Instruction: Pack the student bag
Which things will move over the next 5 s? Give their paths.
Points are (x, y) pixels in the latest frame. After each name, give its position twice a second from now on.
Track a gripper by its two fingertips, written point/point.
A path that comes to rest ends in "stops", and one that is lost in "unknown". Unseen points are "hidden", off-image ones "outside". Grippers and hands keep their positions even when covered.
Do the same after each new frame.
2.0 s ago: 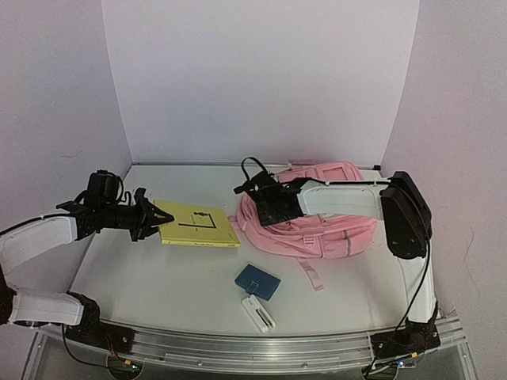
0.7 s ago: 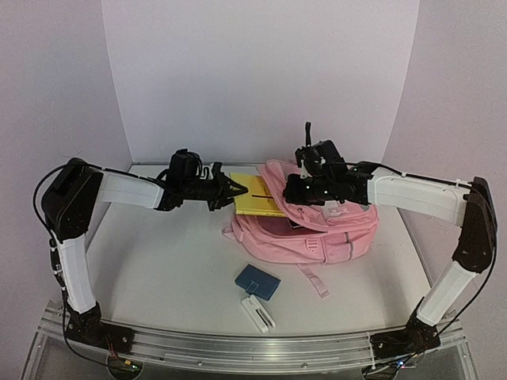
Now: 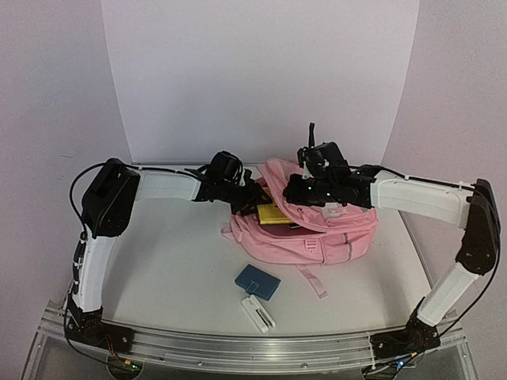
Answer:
yellow book: (287, 206) (286, 209) (305, 211) hidden hidden hidden hidden hidden hidden hidden hidden
pink backpack: (304, 217) (304, 217) (304, 217) (303, 218) (303, 217) (301, 216) (287, 210) (257, 206) stops
blue wallet: (257, 282) (257, 282) (257, 282) (257, 282) (257, 282) (257, 282) (259, 283) (274, 295) stops
robot's left gripper: (262, 208)/(271, 201) (256, 216)/(263, 211) (279, 216)/(284, 212) (242, 203)/(256, 196) (230, 209)/(246, 201) (239, 213)/(241, 212) (237, 227)/(238, 227) (253, 246)/(266, 243) (201, 213)/(221, 202) (181, 217)/(201, 204) (179, 218)/(199, 208)
robot's right gripper: (285, 193)/(287, 193) (285, 193)/(287, 193) (286, 193)/(288, 193) (284, 190)/(305, 194) (330, 196)/(358, 211) (342, 219)/(356, 229) (318, 200)/(331, 205) (281, 185)/(304, 190) (298, 196)/(321, 207) (293, 232)/(306, 240) (297, 239)/(298, 239)

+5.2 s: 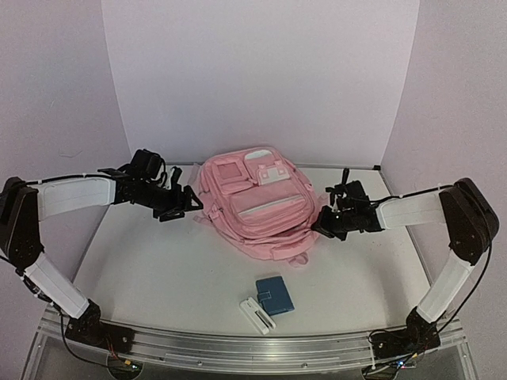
pink backpack: (259, 203) (261, 203) (264, 203) (266, 203) (266, 203) (266, 203) (266, 203) (266, 203) (267, 204) (269, 208) (269, 210)
robot's left gripper: (184, 214)/(202, 207) (216, 220)/(229, 218) (227, 227)/(229, 227) (236, 239)/(236, 239) (236, 240)/(244, 243) (215, 214)/(228, 214) (229, 223)/(235, 223) (231, 224)/(231, 224) (243, 241)/(244, 241) (268, 255)/(268, 256) (263, 260)/(282, 265)
robot's right gripper: (314, 227)/(314, 227) (322, 220)/(323, 221) (322, 221)/(323, 221) (323, 220)/(324, 220) (324, 220)/(324, 221) (323, 221)/(324, 221) (323, 221)/(323, 221) (323, 221)/(323, 221) (324, 221)/(324, 221) (330, 220)/(330, 220) (327, 208)/(342, 217)

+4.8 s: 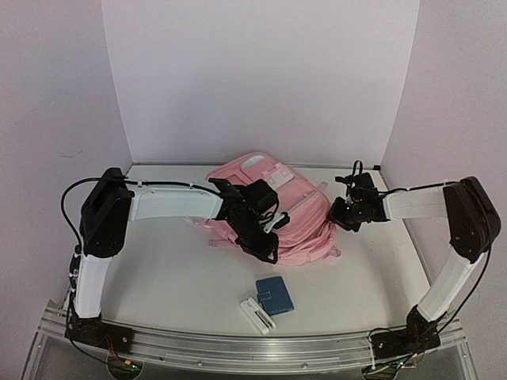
pink backpack: (269, 210) (269, 210) (269, 210) (269, 210) (269, 210) (265, 209) (261, 207) (261, 207) (262, 207) (256, 209) (254, 210)
robot's left gripper: (268, 259)/(276, 263) (236, 237)/(257, 233) (224, 226)/(244, 214) (229, 224)/(244, 215) (234, 222)/(237, 220) (229, 214)/(230, 213) (215, 204)/(225, 198) (228, 230)/(246, 222) (237, 225)/(237, 225) (212, 215)/(212, 214) (200, 183)/(217, 185)
robot's right gripper: (328, 216)/(334, 220) (315, 208)/(331, 216) (273, 242)/(282, 244) (268, 252)/(275, 253) (271, 253)/(271, 253) (291, 249)/(291, 249) (290, 242)/(290, 242) (290, 243)/(290, 243) (295, 240)/(295, 240) (310, 227)/(310, 227) (300, 225)/(301, 225)

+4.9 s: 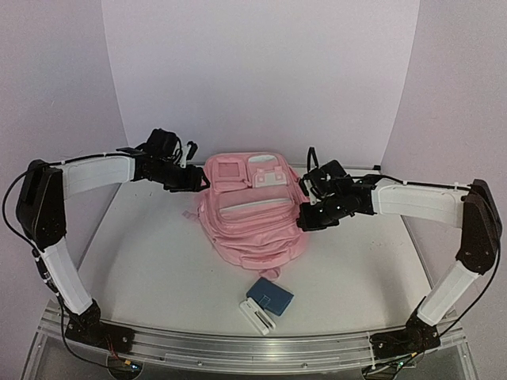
pink backpack: (253, 209) (255, 212) (257, 213) (258, 215) (255, 220) (243, 219) (235, 218) (235, 218) (236, 218) (239, 216) (252, 215)
blue wallet: (269, 296) (269, 296) (269, 297) (269, 297) (263, 302) (257, 304) stops
white stapler: (257, 316) (257, 316) (257, 317) (257, 317) (254, 322) (251, 324) stops
robot's left gripper: (194, 187)/(210, 186) (258, 201)/(274, 218) (274, 205)/(283, 216) (282, 214)/(283, 216) (270, 219)/(271, 220) (259, 219)/(260, 221) (250, 215)/(253, 218) (197, 199)/(222, 196) (172, 235)/(193, 219) (196, 235)/(201, 232) (220, 200)/(225, 198)
robot's right gripper: (300, 224)/(300, 224) (301, 226)/(301, 226) (302, 227)/(303, 227) (304, 225)/(304, 225) (307, 223)/(308, 223) (294, 206)/(295, 206) (283, 200)/(286, 199) (288, 183)/(310, 184) (274, 205)/(290, 207) (279, 210)/(279, 210) (296, 223)/(296, 223)

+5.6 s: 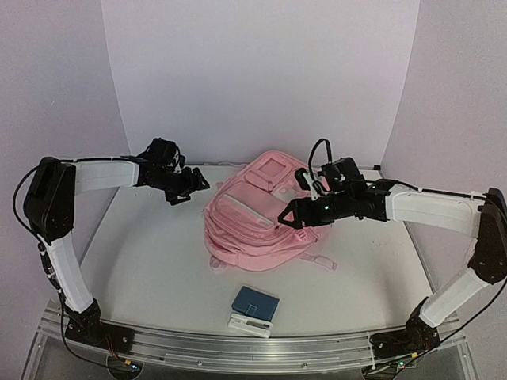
robot's left gripper: (190, 198)/(209, 187) (197, 222)/(211, 208) (208, 228)/(215, 221) (211, 226)/(214, 223) (211, 225)/(213, 223) (212, 225)/(213, 223) (212, 225)/(213, 224) (212, 225)/(213, 224) (212, 224)/(213, 223) (208, 219)/(209, 218) (203, 218)/(204, 217)
robot's right gripper: (279, 220)/(298, 218) (269, 230)/(286, 224) (268, 233)/(284, 227) (266, 248)/(275, 243) (274, 235)/(288, 230) (273, 237)/(280, 233) (274, 238)/(274, 238) (266, 241)/(273, 238) (266, 239)/(266, 239) (256, 244)/(256, 244) (243, 251)/(243, 251)

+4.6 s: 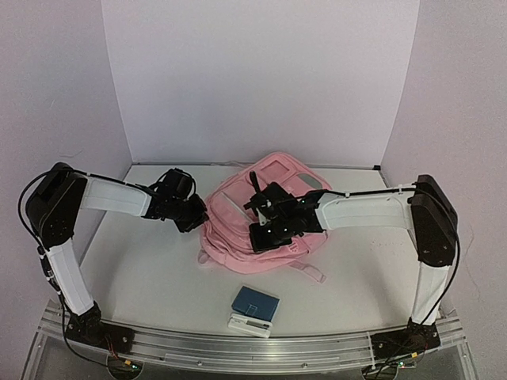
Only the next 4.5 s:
robot's left gripper: (207, 219)/(208, 218) (203, 218)/(204, 217) (204, 216)/(205, 215) (200, 199)/(217, 192) (225, 230)/(237, 235) (227, 242)/(238, 248) (236, 245)/(237, 246) stops
robot's right gripper: (254, 245)/(254, 245) (241, 251)/(242, 251) (227, 251)/(236, 250) (250, 216)/(271, 218) (271, 208)/(292, 211) (271, 209)/(292, 212) (272, 212)/(291, 214) (257, 221)/(272, 212) (246, 238)/(257, 223) (244, 239)/(252, 226)

